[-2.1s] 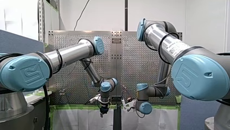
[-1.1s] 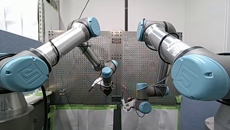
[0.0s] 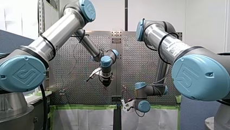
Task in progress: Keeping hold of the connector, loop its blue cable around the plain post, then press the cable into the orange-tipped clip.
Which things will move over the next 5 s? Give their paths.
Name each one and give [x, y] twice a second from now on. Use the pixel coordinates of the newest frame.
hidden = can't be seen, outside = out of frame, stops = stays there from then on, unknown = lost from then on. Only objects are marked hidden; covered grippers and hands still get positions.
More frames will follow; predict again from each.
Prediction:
robot's left gripper: [107, 86] [107, 94] [108, 99] [107, 103] [109, 104] [114, 105] [116, 106] [113, 105] [110, 104] [108, 102] [105, 100]
robot's right gripper: [132, 103] [130, 102] [129, 102] [128, 102] [128, 103] [127, 103] [127, 103] [126, 103] stops

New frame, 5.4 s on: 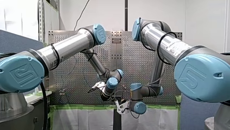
blue cable with connector: [90, 84] [90, 84] [90, 84] [90, 84] [90, 85] [90, 86] [90, 87] [90, 89] [90, 90] [90, 91] [90, 92]
robot's left gripper: [105, 100] [105, 99] [106, 99] [105, 97] [105, 99] [104, 102] [104, 106] [104, 113] [104, 115] [103, 120] [103, 125]

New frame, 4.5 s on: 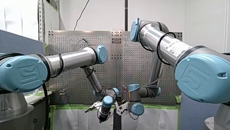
blue cable with connector: [90, 91] [90, 92] [90, 92] [91, 92] [94, 90] [96, 89] [98, 87] [99, 87] [101, 86] stops
robot's left gripper: [103, 120] [103, 125] [107, 125] [108, 117] [106, 108] [106, 99] [104, 96] [108, 93] [110, 89] [113, 89] [114, 95]
robot's right gripper: [126, 104] [125, 104] [126, 104] [129, 104] [132, 103] [136, 99] [139, 96] [140, 94] [142, 92] [144, 91] [145, 91]

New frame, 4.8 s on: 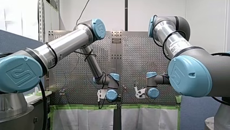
blue cable with connector: [102, 86] [102, 86] [103, 85] [103, 85] [104, 85] [104, 84] [104, 84] stops
robot's left gripper: [114, 94] [115, 94] [117, 93] [119, 90] [118, 89] [116, 88] [114, 87] [112, 87] [112, 86] stops
robot's right gripper: [145, 91] [146, 93] [147, 92] [147, 90] [147, 89] [147, 88] [148, 86] [149, 84] [151, 83] stops

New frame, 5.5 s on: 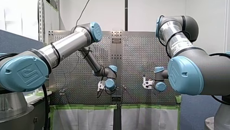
robot's left gripper: [113, 88] [117, 87] [117, 89] [121, 88] [122, 88] [122, 88] [122, 90] [119, 86] [117, 78] [115, 71] [112, 65]

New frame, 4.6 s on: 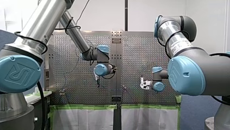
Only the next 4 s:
robot's left gripper: [114, 69] [110, 65] [103, 61] [100, 69] stops

